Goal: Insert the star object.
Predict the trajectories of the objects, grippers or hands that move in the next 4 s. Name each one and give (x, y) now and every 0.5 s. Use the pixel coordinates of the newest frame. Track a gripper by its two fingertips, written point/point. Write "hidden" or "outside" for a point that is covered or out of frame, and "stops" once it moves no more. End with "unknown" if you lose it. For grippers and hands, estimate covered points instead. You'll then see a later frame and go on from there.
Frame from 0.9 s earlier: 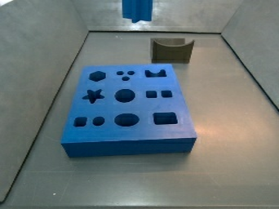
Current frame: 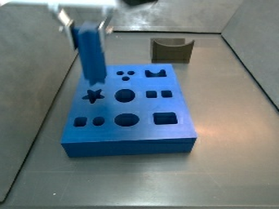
blue star peg: (91, 54) (89, 73) (88, 74) (87, 76) (87, 80) (87, 85) (86, 89) (82, 89) (79, 89)
blue board with shaped holes: (129, 111) (129, 111) (129, 111) (128, 111) (127, 111) (125, 111) (123, 111) (119, 110) (116, 110)
robot gripper: (74, 48)/(103, 50) (73, 69)/(101, 70) (72, 71)/(100, 71) (72, 73)/(100, 71) (73, 79)/(100, 76) (73, 86)/(100, 82) (73, 91)/(99, 86) (69, 91)/(96, 87) (66, 92)/(92, 87)

